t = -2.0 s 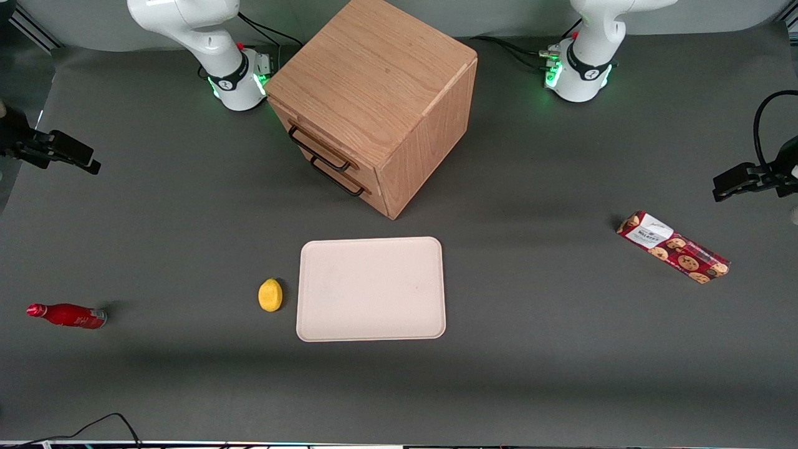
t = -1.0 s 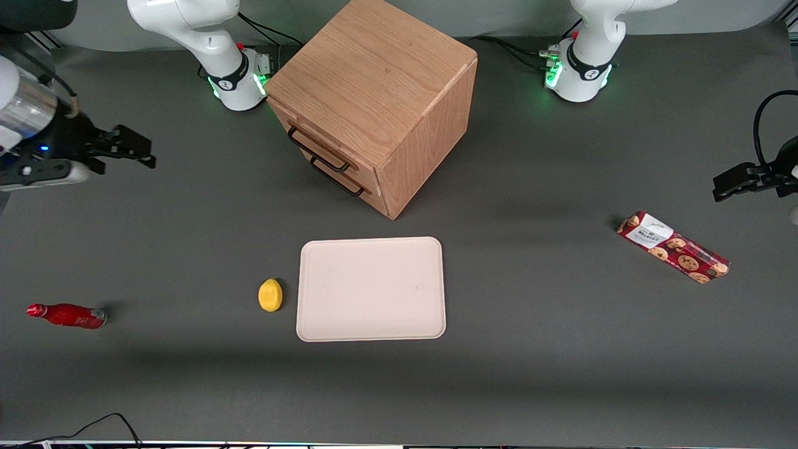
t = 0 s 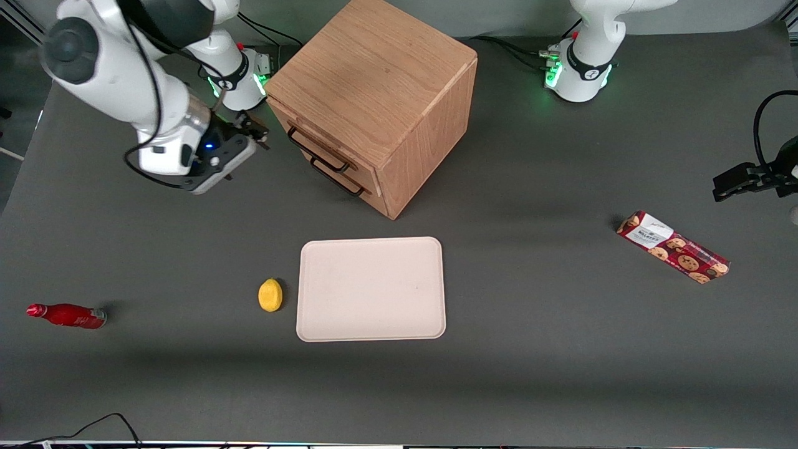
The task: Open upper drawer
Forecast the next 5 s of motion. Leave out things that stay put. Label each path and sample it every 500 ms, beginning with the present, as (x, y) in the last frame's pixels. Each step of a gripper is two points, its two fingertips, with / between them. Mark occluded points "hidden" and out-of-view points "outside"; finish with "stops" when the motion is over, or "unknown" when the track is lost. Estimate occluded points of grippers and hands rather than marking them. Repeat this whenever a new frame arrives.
wooden upper drawer with black handle: (367, 106) (367, 106) (367, 106) (367, 106) (366, 106) (365, 107) (364, 108) (357, 116) (348, 125) (339, 134) (328, 144)
gripper: (234, 175)/(268, 147) (271, 174)/(302, 146) (286, 176)/(315, 150) (290, 179)/(318, 154) (294, 183)/(322, 158) (297, 186)/(324, 161) (297, 187)/(325, 162) (292, 192)/(320, 168) (277, 203)/(306, 180) (268, 210)/(298, 188) (257, 220)/(288, 200)

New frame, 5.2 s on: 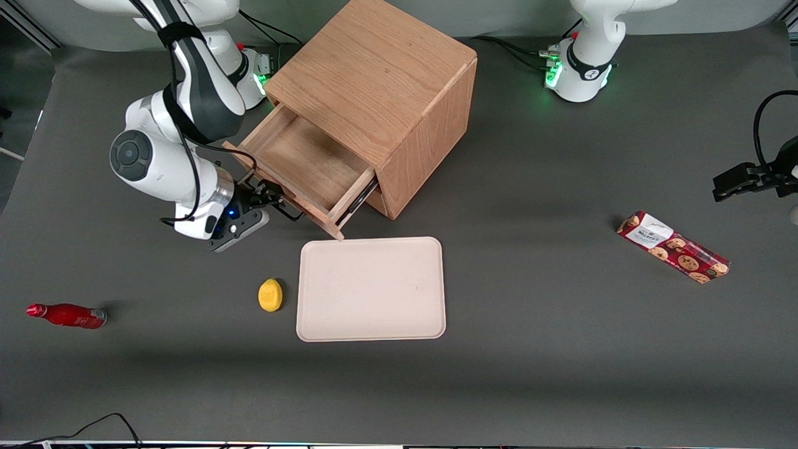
wooden upper drawer with black handle: (324, 148) (315, 157) (307, 166) (301, 171) (296, 175) (293, 179) (290, 181) stops
gripper: (250, 225)/(282, 205) (240, 234)/(272, 215) (233, 240)/(265, 222) (225, 245)/(258, 226) (219, 248)/(252, 230) (213, 253)/(247, 235) (208, 258)/(242, 240) (207, 260)/(241, 242) (206, 258)/(240, 239) (201, 254)/(236, 234) (161, 243)/(199, 224)

